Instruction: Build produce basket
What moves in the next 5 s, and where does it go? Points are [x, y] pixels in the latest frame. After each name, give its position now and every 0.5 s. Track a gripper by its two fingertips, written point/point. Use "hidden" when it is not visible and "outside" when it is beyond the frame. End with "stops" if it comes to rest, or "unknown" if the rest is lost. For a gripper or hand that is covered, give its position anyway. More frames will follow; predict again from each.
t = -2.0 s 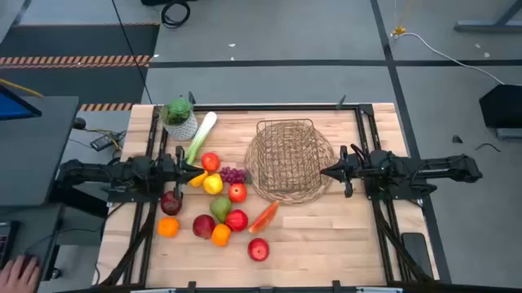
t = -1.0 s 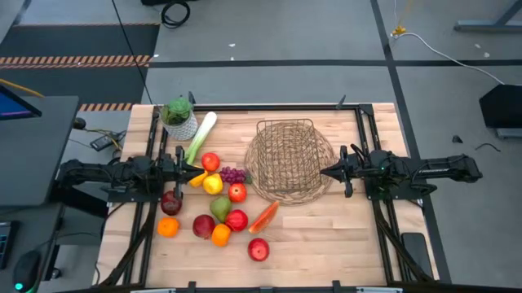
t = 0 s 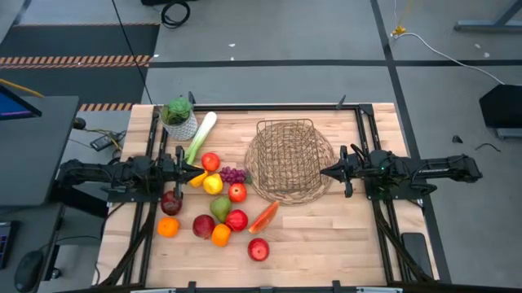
robot's right gripper: [320, 172]/[320, 171] [320, 172]/[320, 171] [320, 172]/[320, 171] [320, 172]/[320, 171] [320, 172]/[320, 171] [320, 172]/[320, 171] [320, 172]/[320, 171] [320, 172]/[320, 171] [320, 171]/[320, 171] [322, 166]/[322, 166] [325, 160]/[325, 159]

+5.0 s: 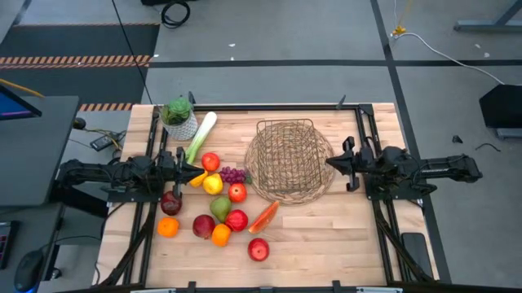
watermelon slice: [264, 217] [264, 217] [264, 217] [264, 217] [263, 218] [263, 218] [265, 206] [270, 186] [274, 165] [282, 142] [281, 141]
robot's left gripper: [205, 171]/[205, 172] [202, 166]/[202, 168] stops
robot's right gripper: [325, 160]/[325, 159] [319, 169]/[319, 161] [295, 188]/[292, 178] [273, 216]/[268, 208] [271, 220]/[266, 213] [270, 219]/[266, 213] [268, 214]/[267, 213] [266, 219]/[265, 218] [276, 177]/[276, 176] [293, 138]/[293, 136] [288, 146]/[288, 137]

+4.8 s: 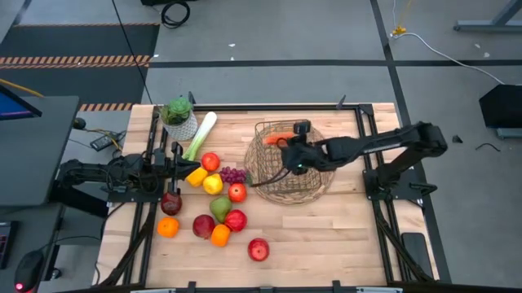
red tomato: [210, 161] [210, 161] [210, 161] [210, 161] [210, 161] [210, 161] [210, 161] [210, 161] [211, 163] [204, 167] [189, 175]
yellow bell pepper: [196, 176] [196, 176] [196, 176] [196, 176] [196, 176] [196, 176] [196, 176] [196, 176] [196, 176] [188, 180] [172, 190]
robot's left gripper: [201, 164]/[201, 165] [201, 165]/[201, 165] [202, 163]/[202, 163] [204, 165]/[204, 166] [194, 180]/[193, 184] [219, 158]/[221, 164] [202, 138]/[210, 146] [207, 147]/[213, 156] [210, 154]/[217, 163] [207, 163]/[214, 172] [211, 161]/[218, 170]
robot's right gripper: [288, 143]/[288, 139] [287, 147]/[288, 133] [265, 172]/[265, 156] [261, 201]/[258, 186] [271, 212]/[268, 196] [280, 204]/[279, 189] [285, 202]/[284, 187] stops

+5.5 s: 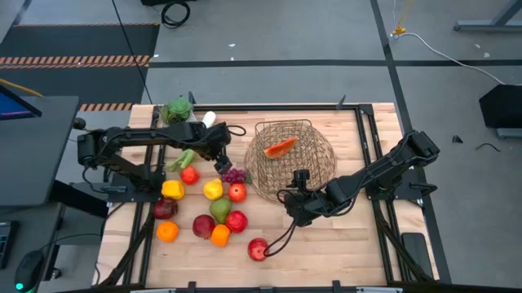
yellow pear: [213, 189] [213, 189] [213, 189] [213, 189] [214, 188] [220, 185] [226, 181] [255, 166] [279, 155] [288, 152] [287, 152]
robot's left gripper: [218, 154]/[226, 164] [216, 159]/[224, 172] [204, 175]/[212, 192] [209, 177]/[217, 195] [209, 179]/[217, 197] [207, 181]/[215, 197] [214, 176]/[220, 191] [255, 152]/[257, 171] [275, 144]/[275, 163] [284, 142]/[284, 162] [284, 145]/[284, 165]
robot's right gripper: [288, 202]/[288, 187] [289, 201]/[289, 186] [290, 201]/[289, 186] [290, 201]/[289, 187] [290, 202]/[290, 187] [290, 202]/[290, 187] [291, 201]/[290, 187] [300, 182]/[303, 167] [307, 158]/[315, 142] [291, 154]/[300, 139] [285, 152]/[293, 138]

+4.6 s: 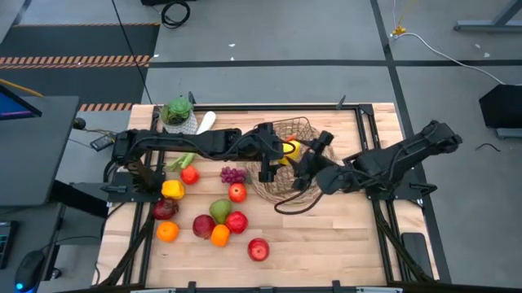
yellow pear: [288, 152] [287, 152] [285, 151] [283, 166] [282, 180] [285, 178] stops
purple grape bunch: [234, 176] [234, 176] [234, 176] [234, 176] [234, 176] [234, 176] [234, 176] [235, 176] [236, 175] [235, 172] [239, 158]
robot's left gripper: [284, 143]/[285, 163] [284, 145]/[284, 165] [284, 142]/[285, 162] [282, 142]/[282, 163] [282, 141]/[282, 164] [242, 143]/[247, 164] [229, 157]/[234, 177] [226, 158]/[231, 176] [227, 162]/[231, 180] [226, 163]/[228, 170] [228, 155]/[228, 155]
robot's right gripper: [285, 156]/[293, 140] [286, 154]/[293, 140] [294, 153]/[301, 138] [293, 154]/[300, 139] [283, 155]/[290, 140] [292, 176]/[296, 161] [293, 180]/[297, 165] [294, 183]/[297, 168] [294, 183]/[297, 168] [295, 183]/[298, 168] [299, 182]/[302, 167]

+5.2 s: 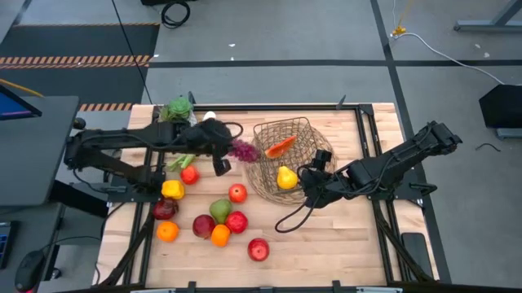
purple grape bunch: [243, 151] [268, 151] [280, 153] [278, 152] [275, 145] [284, 150] [291, 156] stops
robot's left gripper: [236, 147]/[236, 147] [261, 147]/[261, 147] [273, 146]/[274, 147] [271, 144]/[271, 147] [265, 137]/[267, 139] [262, 135]/[268, 145] [253, 139]/[260, 152] [239, 147]/[244, 162] [222, 152]/[226, 166] [225, 165]/[228, 180] [227, 167]/[231, 181]
robot's right gripper: [299, 182]/[303, 167] [306, 170]/[312, 156] [312, 170]/[317, 156] [312, 171]/[317, 157] [312, 171]/[317, 157] [312, 171]/[317, 157] [307, 179]/[311, 165] [283, 214]/[281, 199] [262, 211]/[260, 190] [271, 242]/[262, 224] [270, 268]/[260, 250]

